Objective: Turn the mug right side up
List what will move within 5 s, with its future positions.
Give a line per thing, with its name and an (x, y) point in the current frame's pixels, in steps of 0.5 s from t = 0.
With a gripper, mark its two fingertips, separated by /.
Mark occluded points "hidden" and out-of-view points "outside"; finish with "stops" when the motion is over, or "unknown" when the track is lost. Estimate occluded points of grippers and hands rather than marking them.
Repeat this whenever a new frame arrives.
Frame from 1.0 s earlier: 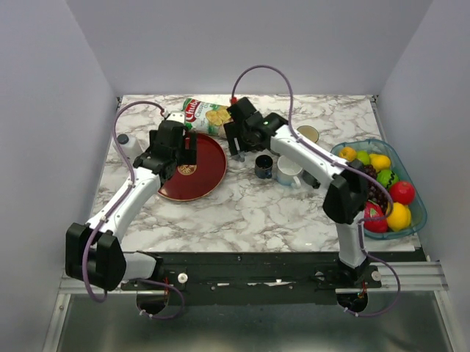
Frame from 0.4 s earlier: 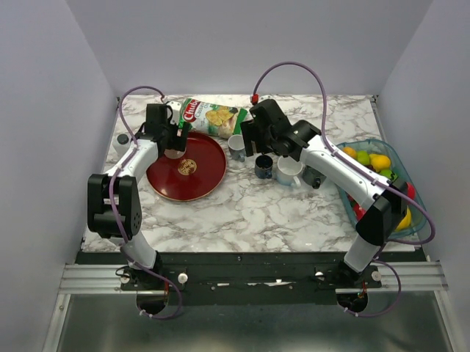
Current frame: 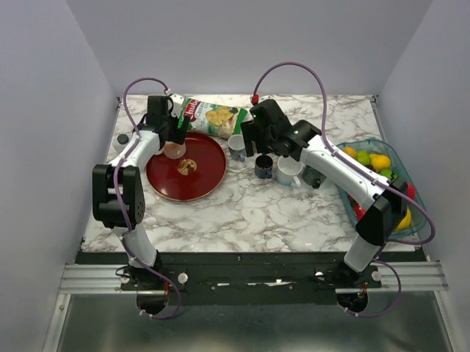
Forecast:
pink mug: (173, 149) (168, 151) (170, 156) (179, 169) (181, 173) (181, 173) (182, 171) (184, 169) (184, 166) (190, 130) (205, 87)
robot's left gripper: (158, 129)/(180, 136) (156, 134)/(176, 141) (159, 143)/(179, 145) (170, 161)/(192, 160) (170, 161)/(191, 160) (169, 169)/(191, 171) (171, 175)/(189, 177) (174, 175)/(183, 176) (178, 176)/(178, 176) (185, 149)/(186, 149) (205, 99)/(205, 99)
robot's right gripper: (249, 149)/(272, 142) (250, 151)/(272, 145) (246, 149)/(268, 143) (248, 159)/(270, 152) (248, 160)/(270, 153) (248, 161)/(270, 154) (247, 163)/(269, 155) (247, 163)/(269, 156) (247, 162)/(269, 155) (237, 156)/(259, 148) (232, 126)/(244, 119)

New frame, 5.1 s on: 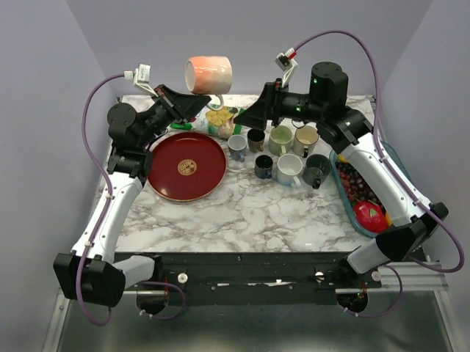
pink mug: (209, 78) (221, 72) (224, 69) (223, 68) (232, 93) (254, 131) (247, 157) (243, 171) (240, 172) stops
robot's left gripper: (209, 95)/(209, 95) (222, 91)/(222, 91) (227, 91)/(227, 91) (227, 89)/(228, 91) (203, 104)/(223, 105) (164, 118)/(191, 111) (166, 121)/(193, 115) (172, 124)/(199, 120) (174, 129)/(201, 126) (174, 132)/(201, 129) (169, 134)/(196, 132)
robot's right gripper: (234, 120)/(243, 114) (232, 106)/(236, 98) (232, 96)/(232, 93) (231, 95)/(231, 95) (243, 108)/(244, 108) (261, 149)/(262, 149) (254, 175)/(255, 174) (251, 188)/(252, 187) (243, 184)/(252, 181) (237, 172)/(260, 166) (307, 112)/(337, 117)

